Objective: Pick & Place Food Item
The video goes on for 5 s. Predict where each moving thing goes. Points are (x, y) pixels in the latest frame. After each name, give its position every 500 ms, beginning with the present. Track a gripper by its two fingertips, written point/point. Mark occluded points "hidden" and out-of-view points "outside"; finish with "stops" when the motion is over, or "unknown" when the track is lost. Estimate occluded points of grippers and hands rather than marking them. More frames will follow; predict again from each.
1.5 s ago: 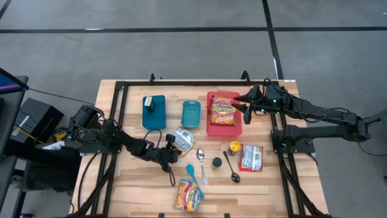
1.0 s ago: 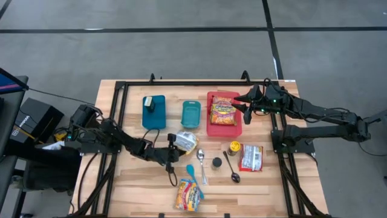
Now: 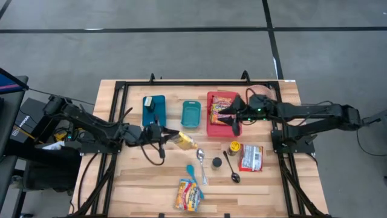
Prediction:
yellow ramen packet: (183, 141) (186, 137) (189, 133) (190, 131) (192, 131) (196, 133) (195, 133) stops
robot's left gripper: (180, 131)/(180, 131) (181, 124)/(181, 124) (188, 126)/(188, 126) (189, 125)/(189, 125) (190, 126)/(190, 126) (194, 127)/(194, 127) (194, 127)/(194, 127) (194, 127)/(194, 127) (194, 127)/(194, 128) (194, 121)/(195, 127) (190, 114)/(191, 121)
robot's right gripper: (217, 119)/(218, 113) (212, 124)/(213, 118) (207, 133)/(207, 126) (207, 133)/(207, 126) (203, 134)/(203, 124) (203, 138)/(204, 129) (202, 138)/(202, 129) (202, 135)/(202, 132) stops

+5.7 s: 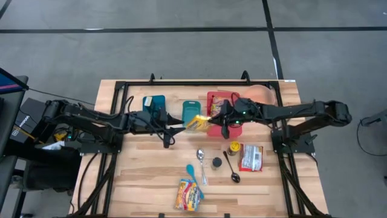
yellow ramen packet: (199, 124) (213, 111) (219, 114) (223, 116) (222, 115) (222, 115) (223, 117) (223, 119) (224, 121) stops
robot's right gripper: (209, 120)/(209, 120) (222, 110)/(222, 110) (230, 109)/(230, 109) (230, 116)/(230, 116) (228, 115)/(228, 115) (229, 114)/(229, 114) (229, 115)/(229, 115) (230, 118)/(230, 118) (230, 122)/(230, 122) (232, 117)/(232, 117) (229, 119)/(231, 117)

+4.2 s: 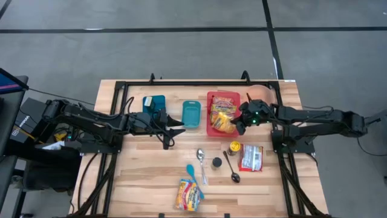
robot's right gripper: (231, 121)/(231, 121) (232, 117)/(232, 116) (229, 119)/(232, 116) (232, 117)/(235, 112) (235, 124)/(236, 119) (238, 138)/(239, 132) (243, 145)/(245, 138) (242, 152)/(246, 145) (241, 156)/(244, 150) (239, 158)/(243, 151) (237, 159)/(241, 151)

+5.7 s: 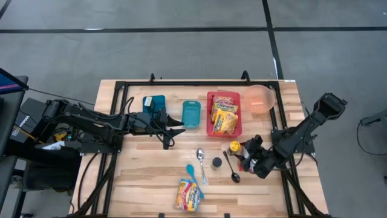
robot's right gripper: (234, 154)/(240, 144) (231, 155)/(238, 145) (228, 154)/(235, 145) (227, 153)/(233, 144) (227, 152)/(233, 145) (227, 152)/(232, 145) (228, 152)/(232, 145) (228, 152)/(232, 145) (228, 151)/(232, 146) (228, 152)/(232, 146) (223, 152)/(227, 144)

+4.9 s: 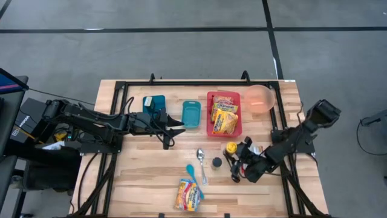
spice jar with yellow lid: (230, 150) (228, 138) (220, 130) (210, 130) (201, 134) stops
robot's left gripper: (185, 124)/(186, 130) (185, 124)/(186, 130) (186, 126)/(186, 132) (189, 132)/(189, 137) (189, 133)/(189, 139) (190, 132)/(190, 138) (190, 132)/(190, 139) (189, 128)/(190, 143) (195, 129)/(195, 144) (197, 129)/(198, 144) (200, 128)/(200, 142)
robot's right gripper: (224, 153)/(228, 146) (222, 143)/(225, 135) (213, 138)/(215, 130) (203, 138)/(205, 130) (196, 142)/(198, 134) (197, 142)/(198, 134) (197, 142)/(198, 134) (197, 143)/(198, 135) stops

